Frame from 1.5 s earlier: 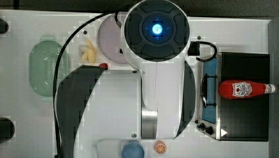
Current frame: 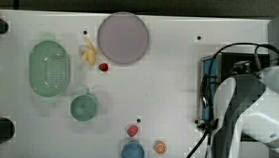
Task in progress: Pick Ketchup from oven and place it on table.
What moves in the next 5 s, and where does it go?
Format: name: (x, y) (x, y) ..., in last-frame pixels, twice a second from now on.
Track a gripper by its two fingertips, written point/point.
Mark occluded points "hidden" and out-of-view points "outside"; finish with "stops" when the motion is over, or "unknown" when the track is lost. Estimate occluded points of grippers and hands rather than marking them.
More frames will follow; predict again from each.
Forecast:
red ketchup bottle: hidden (245, 89) (246, 88) (247, 86) (248, 85) (244, 69) (233, 45) hidden hidden (152, 85) (152, 85)
gripper: (244, 99)/(236, 74) (253, 101)/(250, 77) (245, 96)/(244, 74) (243, 95)/(242, 80) (244, 95)/(242, 78) (245, 82)/(236, 65) (197, 56)/(180, 44) (151, 75)/(135, 68) (148, 88)/(134, 81) (150, 96)/(138, 90) (154, 96)/(138, 87)

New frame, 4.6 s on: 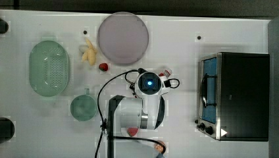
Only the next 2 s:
gripper: (150, 98)/(139, 91) (154, 96)/(138, 87) (164, 79)/(147, 63) (184, 77)/(160, 50) (190, 87)/(167, 59)

